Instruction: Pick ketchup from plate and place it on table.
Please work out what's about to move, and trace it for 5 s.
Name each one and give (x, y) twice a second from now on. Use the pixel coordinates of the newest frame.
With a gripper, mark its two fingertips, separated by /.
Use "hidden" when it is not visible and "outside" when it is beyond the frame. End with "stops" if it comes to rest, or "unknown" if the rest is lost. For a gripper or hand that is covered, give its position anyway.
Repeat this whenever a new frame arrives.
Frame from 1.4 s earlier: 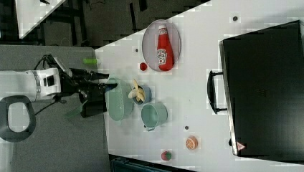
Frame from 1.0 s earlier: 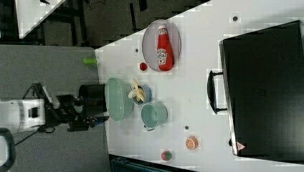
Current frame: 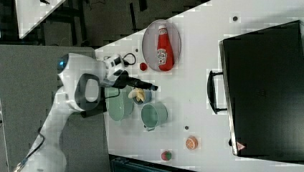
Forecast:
red ketchup bottle: (164, 49) (164, 49) (164, 49) (165, 49) (165, 49) (166, 47) (161, 46) (133, 42) (128, 50) (149, 71) (170, 84)
black robot gripper: (152, 85)/(158, 88) (156, 72)/(162, 75) (161, 60)/(166, 62) (166, 57)/(172, 60) (172, 59)/(178, 61) (174, 59)/(180, 60) (167, 58)/(173, 60) (141, 58)/(147, 60) (136, 68)/(142, 70) (155, 90)/(161, 92) (169, 98)/(175, 102)

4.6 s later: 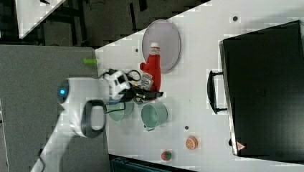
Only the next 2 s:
red ketchup bottle: (152, 74) (170, 84) (176, 85) (183, 86) (187, 87)
black robot gripper: (157, 92)/(163, 94) (168, 97)/(173, 101) (154, 88)/(163, 94) (140, 78)/(153, 87) (131, 72)/(146, 82)

